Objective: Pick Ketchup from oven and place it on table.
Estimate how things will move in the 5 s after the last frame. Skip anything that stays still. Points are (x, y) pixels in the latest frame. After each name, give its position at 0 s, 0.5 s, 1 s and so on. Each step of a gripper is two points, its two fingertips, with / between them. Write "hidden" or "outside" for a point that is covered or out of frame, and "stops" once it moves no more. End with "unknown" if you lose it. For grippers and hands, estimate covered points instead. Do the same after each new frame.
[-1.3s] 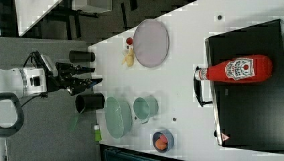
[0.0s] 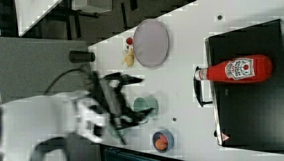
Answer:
red ketchup bottle: (237, 69) (237, 69) (238, 70) (238, 71) (231, 73) (218, 77) (184, 78) (130, 78) (117, 81) (148, 85) (163, 90)
black robot gripper: (144, 80)/(154, 109) (205, 77)/(211, 111) (234, 70)/(236, 104) (238, 60)/(238, 90) (231, 59)/(231, 87) (218, 64)/(218, 90) (185, 67)/(187, 90) (129, 70)/(136, 88) (115, 76)/(124, 89) (146, 82)/(153, 93) (155, 83)/(162, 95)

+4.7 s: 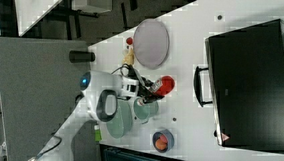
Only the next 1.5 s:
red ketchup bottle: (160, 89) (166, 92) (173, 94) (173, 95)
black robot gripper: (158, 85)/(165, 97) (153, 81)/(160, 94) (148, 76)/(156, 91) (85, 59)/(96, 78)

